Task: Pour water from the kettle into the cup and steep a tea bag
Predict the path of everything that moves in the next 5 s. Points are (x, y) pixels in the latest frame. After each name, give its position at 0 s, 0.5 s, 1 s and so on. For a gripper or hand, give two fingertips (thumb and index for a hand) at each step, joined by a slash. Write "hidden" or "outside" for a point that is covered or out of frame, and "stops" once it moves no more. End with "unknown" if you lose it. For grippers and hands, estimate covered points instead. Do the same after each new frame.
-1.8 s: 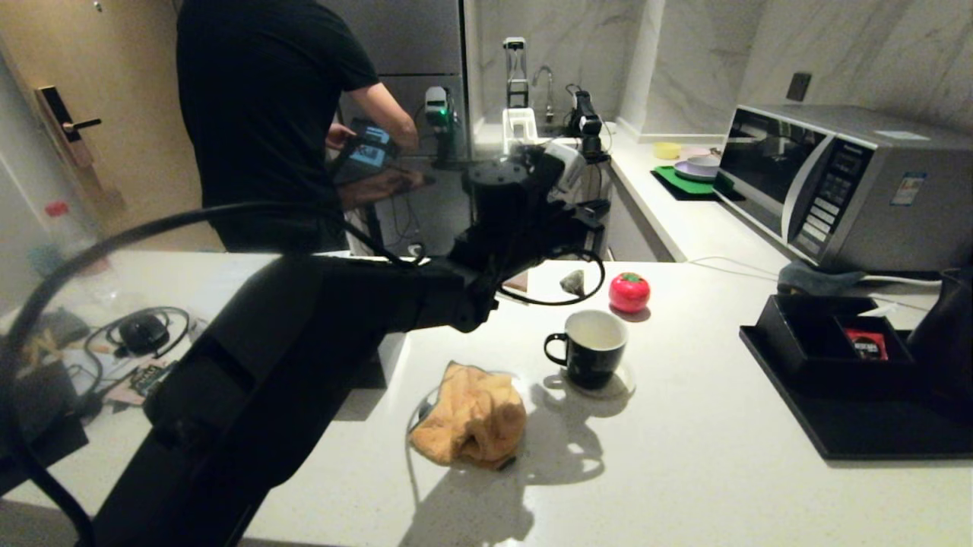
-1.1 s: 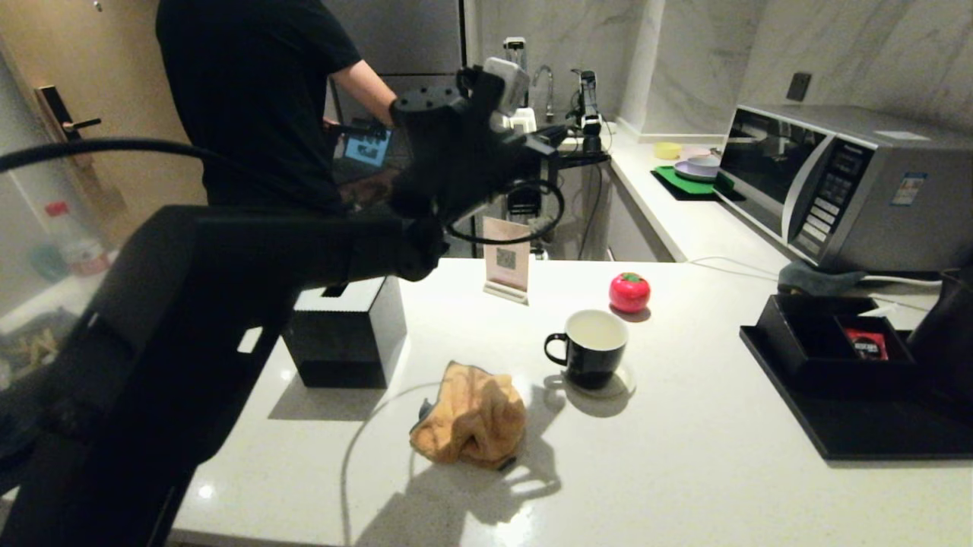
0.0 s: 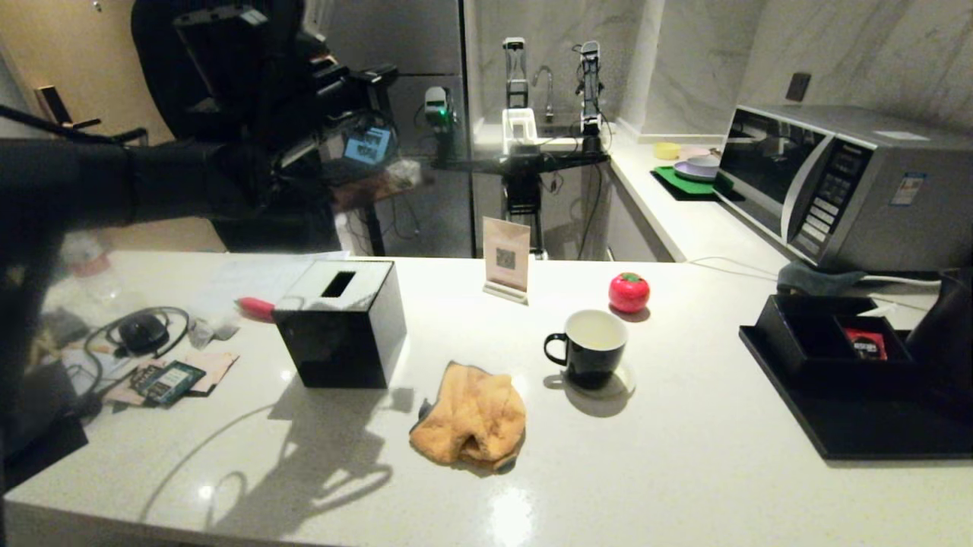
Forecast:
tea bag: (404, 173) (347, 212) (337, 263) (342, 278) (344, 273) (344, 272) (343, 272) (341, 273) (339, 276) (336, 279) (331, 286)
hand on the right: outside (384, 118)/(394, 123) (390, 126)/(399, 135) (395, 130)/(404, 140) (397, 132)/(406, 141) (397, 130)/(406, 141) (397, 126)/(406, 135) (395, 121)/(403, 129) (392, 117)/(398, 127) (389, 117)/(393, 129) (391, 130)/(393, 144)
robot's left gripper: (391, 73)/(392, 73) (339, 141)/(341, 141) (324, 183)/(326, 184) (335, 194)/(337, 194) (341, 210)/(343, 210) (338, 206)/(340, 206) (333, 224)/(334, 224) (324, 223)/(325, 223) (323, 219)/(325, 219) (319, 207)/(320, 207) (310, 215)/(311, 216)

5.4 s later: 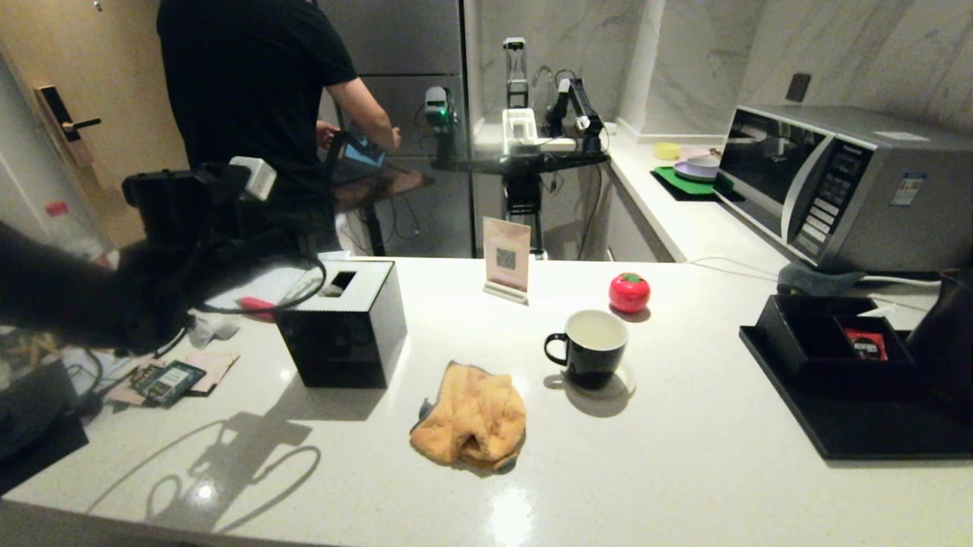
hand on the right: (395, 131)/(395, 147) (398, 133)/(398, 150) (400, 134)/(400, 150) (403, 135)/(401, 150) (404, 135)/(404, 150) (400, 127)/(402, 142) (390, 123)/(395, 135) (380, 119)/(389, 129) (377, 114)/(389, 124) (380, 120)/(389, 135) (380, 133)/(388, 146)
hand on the left: (328, 125)/(338, 132) (330, 126)/(340, 135) (331, 127)/(342, 136) (333, 128)/(343, 137) (333, 128)/(344, 137) (330, 122)/(339, 131) (323, 119)/(332, 128) (315, 117)/(324, 125) (307, 114)/(314, 122) stops
robot's left gripper: (317, 228)/(319, 229) (322, 221)/(323, 221) (323, 231)/(325, 231) (325, 243)/(331, 244) (311, 240)/(350, 244) (305, 231)/(358, 237) (292, 213)/(352, 219) (282, 190)/(346, 197) (266, 189)/(332, 194) (267, 200)/(332, 204) (266, 204)/(326, 205)

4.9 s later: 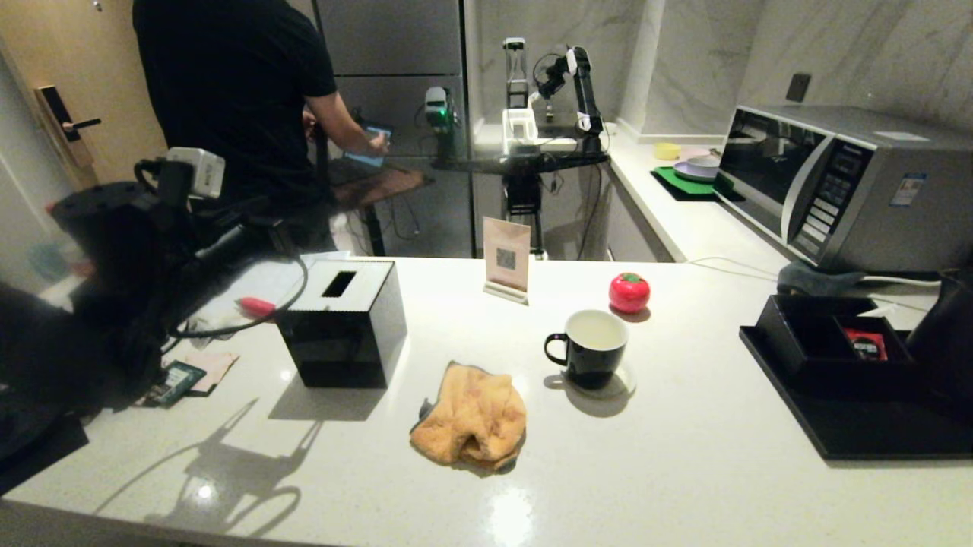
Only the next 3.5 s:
hand on the right: (380, 135)/(388, 149) (378, 117)/(387, 130) (368, 104)/(379, 114) (361, 101)/(371, 109) (359, 108)/(368, 119) (356, 120)/(364, 131) (354, 129)/(361, 139) (353, 135)/(361, 145)
robot's left gripper: (263, 204)/(328, 206) (298, 207)/(314, 207) (303, 224)/(305, 224) (285, 263)/(287, 263) (234, 338)/(236, 339) (165, 494)/(167, 495) outside outside

